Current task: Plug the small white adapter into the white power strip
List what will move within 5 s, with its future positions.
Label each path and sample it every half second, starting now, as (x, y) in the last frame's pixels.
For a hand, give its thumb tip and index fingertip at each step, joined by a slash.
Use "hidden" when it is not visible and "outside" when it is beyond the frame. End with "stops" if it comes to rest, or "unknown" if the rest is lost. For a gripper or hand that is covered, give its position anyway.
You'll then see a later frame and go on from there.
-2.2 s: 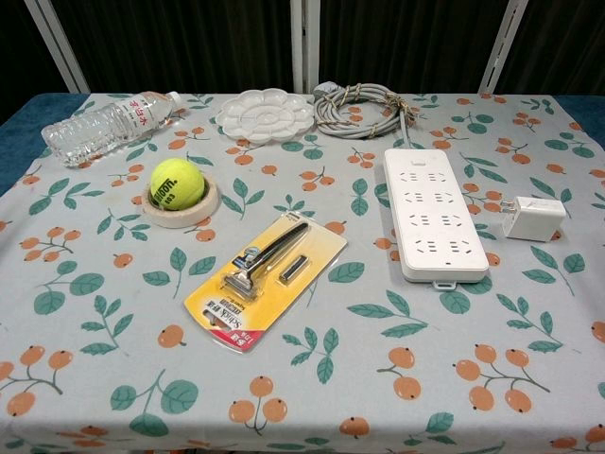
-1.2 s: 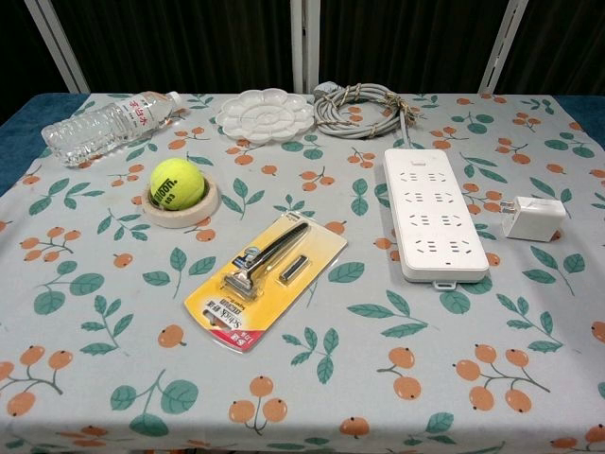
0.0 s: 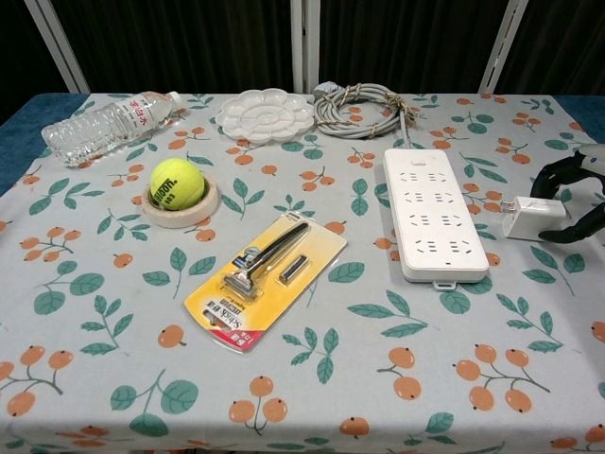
small white adapter: (533, 219) (551, 201) (584, 176) (566, 185) (550, 196) (535, 197) stops
five-fingered robot hand: (541, 236)/(533, 199) (561, 215)/(552, 182) (603, 181)/(581, 155) (591, 187)/(556, 165) (573, 197)/(540, 177) (558, 197)/(524, 177) (567, 214)/(522, 179) (568, 204)/(537, 167) (564, 186)/(555, 151) (549, 205)/(540, 166) (541, 202)/(538, 177)

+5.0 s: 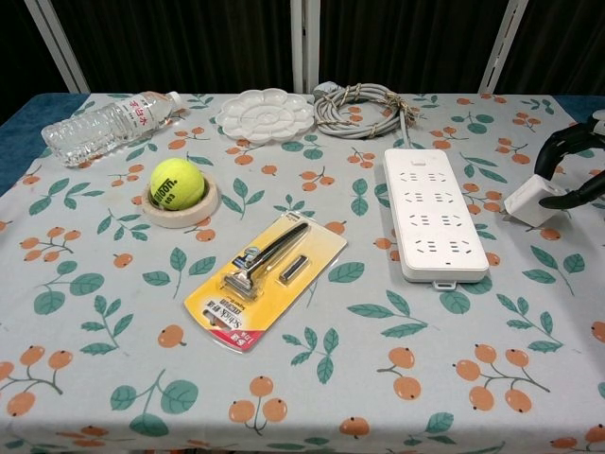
small white adapter: (536, 201) (532, 198) (525, 166) (488, 149) (445, 167) (436, 171) (433, 176) (431, 179) (434, 177) (438, 176) (441, 178)
five-fingered robot hand: (541, 202)/(538, 177) (531, 201)/(530, 175) (524, 171)/(517, 142) (487, 154)/(472, 125) (443, 172)/(428, 145) (434, 176)/(419, 149) (430, 183)/(416, 155) (427, 187)/(413, 161) (432, 181)/(407, 154) (441, 163)/(407, 138) (451, 110)/(423, 98)

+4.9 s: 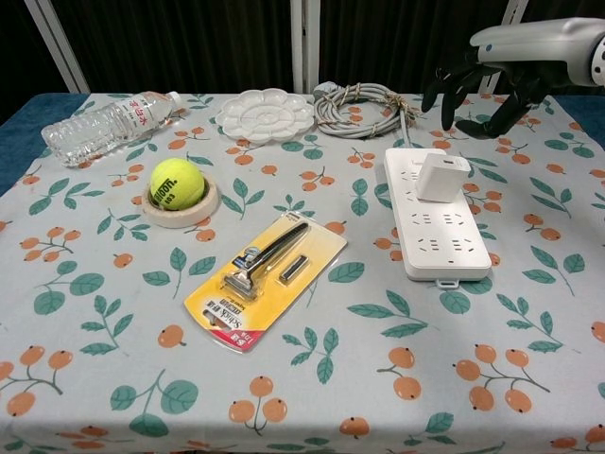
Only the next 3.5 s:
five-fingered robot hand: (458, 124)/(424, 110) (425, 55)/(417, 49) (397, 65)/(404, 74) (387, 90)/(394, 99) (378, 98)/(385, 108) (376, 96)/(383, 106) (421, 61)/(427, 73) (503, 57)/(503, 78)

